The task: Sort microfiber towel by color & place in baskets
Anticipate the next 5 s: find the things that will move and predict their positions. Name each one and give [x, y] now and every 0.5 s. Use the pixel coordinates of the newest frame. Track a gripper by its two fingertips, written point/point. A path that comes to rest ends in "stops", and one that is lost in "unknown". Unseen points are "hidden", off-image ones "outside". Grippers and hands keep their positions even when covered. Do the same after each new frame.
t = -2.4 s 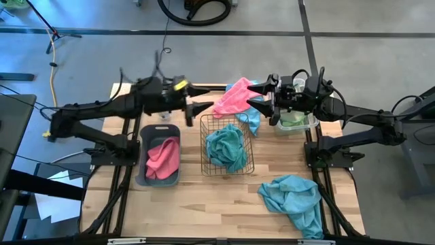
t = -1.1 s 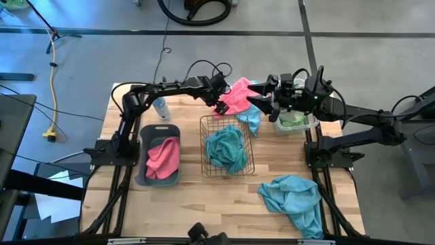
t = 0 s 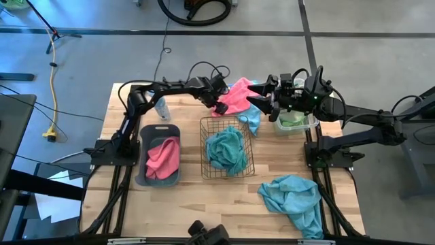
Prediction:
pink microfiber towel: [235, 97] [230, 86] [225, 75] [221, 77] [207, 116] [220, 135] [220, 140] [198, 137] [176, 135] [160, 134] [162, 141]
robot's left gripper: [214, 106]/[221, 111] [215, 104]/[215, 104] [217, 68]/[217, 68] [210, 61]/[210, 61] [202, 97]/[202, 97] [210, 116]/[210, 116] [213, 122]/[213, 122] [197, 116]/[197, 116] [165, 109]/[165, 109] [143, 119]/[143, 119] [149, 136]/[149, 136]
robot's right gripper: [247, 97]/[248, 88] [247, 97]/[248, 88] [246, 98]/[248, 88] [244, 99]/[246, 89] [235, 116]/[234, 103] [238, 122]/[233, 111] [229, 130]/[224, 118] [230, 129]/[225, 117] [229, 126]/[225, 115] [228, 122]/[224, 111] [227, 121]/[224, 110]

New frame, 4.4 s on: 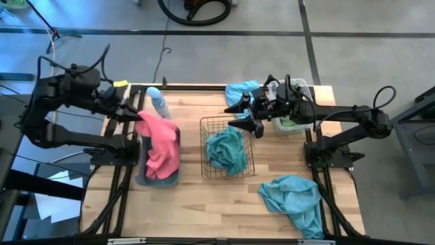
pink microfiber towel: [159, 133] [162, 140] [164, 146] [165, 151] [164, 155] [164, 157] stops
robot's left gripper: [145, 118]/[145, 118] [150, 131]/[150, 131] [151, 145]/[151, 145] [163, 146]/[163, 146] [161, 157]/[161, 157] [164, 160]/[164, 160] [163, 157]/[163, 161] [157, 155]/[157, 165] [187, 124]/[189, 136] [198, 114]/[202, 125] [203, 99]/[205, 108]
robot's right gripper: [228, 123]/[225, 112] [227, 121]/[224, 110] [227, 123]/[225, 112] [227, 126]/[226, 116] [227, 126]/[226, 116] [227, 126]/[226, 116] [227, 126]/[226, 116] [227, 126]/[226, 115] [234, 112]/[232, 102] [231, 107]/[231, 100] [234, 80]/[243, 77]

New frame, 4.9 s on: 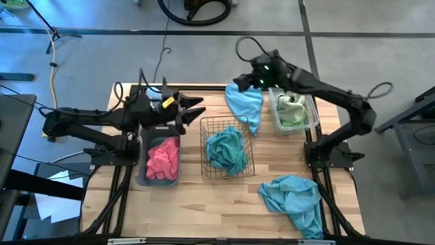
light blue microfiber towel: [245, 105] [246, 106] [247, 107] [246, 106] [240, 98] [234, 89] [232, 97] [232, 111] [229, 128] [224, 140] [225, 146]
robot's left gripper: [204, 101]/[206, 109] [200, 102]/[202, 110] [199, 103]/[201, 112] [198, 103]/[201, 111] [189, 94]/[191, 103] [164, 76]/[167, 85] [172, 77]/[175, 86] [173, 78]/[175, 87] [175, 83]/[175, 92] stops
robot's right gripper: [234, 81]/[242, 78] [232, 96]/[242, 96] [237, 107]/[247, 105] [239, 111]/[248, 108] [244, 112]/[244, 111] [237, 86]/[237, 86] [240, 84]/[240, 84] [238, 103]/[238, 103] [235, 123]/[235, 123] [230, 132]/[230, 132] [232, 142]/[232, 142]

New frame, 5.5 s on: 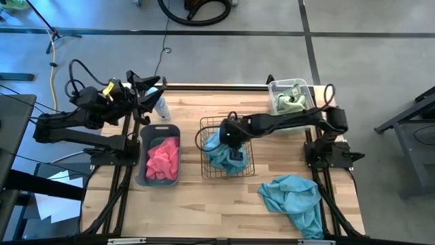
blue microfiber towel: [288, 195] [288, 195] [288, 195] [288, 195] [288, 195] [288, 195] [288, 195] [287, 195] [286, 187] [285, 174] [279, 180]
turquoise microfiber towel: [305, 214] [305, 214] [305, 214] [305, 214] [305, 214] [305, 214] [305, 214] [305, 214] [304, 207] [301, 195] [297, 196]
robot's left gripper: [161, 78]/[164, 89] [161, 80]/[163, 91] [162, 81]/[164, 92] [164, 85]/[165, 96] [166, 86]/[165, 97] [168, 87]/[167, 98] [168, 88]/[167, 99] [171, 91]/[170, 102] stops
robot's right gripper: [228, 143]/[228, 143] [230, 153]/[230, 142] [226, 145]/[225, 130] [242, 139]/[244, 125] [264, 159]/[264, 149] [296, 200]/[301, 187] [290, 202]/[296, 189] [293, 205]/[297, 191] [300, 201]/[300, 200] [302, 179]/[303, 178] [289, 186]/[290, 184]

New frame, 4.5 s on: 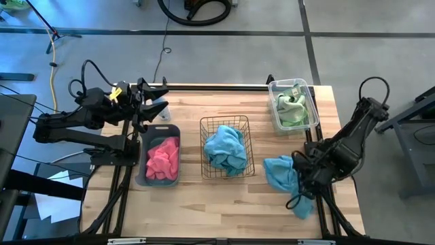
blue microfiber towel: [285, 174] [279, 180] [273, 186] [269, 190] [269, 190] [268, 182] [266, 161] [264, 141] [244, 140] [232, 147] [231, 151]
turquoise microfiber towel: [301, 195] [297, 196] [293, 198] [290, 199] stops
robot's right gripper: [302, 179]/[303, 178] [289, 186]/[290, 184] [280, 192]/[282, 181] [294, 190]/[297, 180] [289, 192]/[294, 184] [284, 197]/[285, 196] [285, 181]/[285, 181] [290, 130]/[290, 130] [250, 127]/[250, 127] [239, 128]/[239, 128] [222, 132]/[222, 132]

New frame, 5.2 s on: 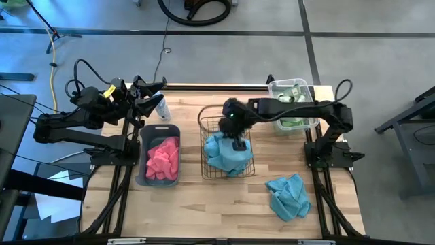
blue microfiber towel: [230, 152] [228, 151] [226, 151] [226, 151] [226, 152] [226, 152] [226, 152] [226, 149] [225, 147] stops
robot's right gripper: [223, 136]/[223, 136] [225, 145]/[225, 145] [225, 147]/[224, 145] [222, 144]/[221, 135] [224, 139]/[222, 129] [243, 151]/[239, 143] [243, 165]/[243, 165] [226, 150]/[226, 150] [226, 148]/[226, 148] [225, 144]/[225, 144] [220, 133]/[220, 133]

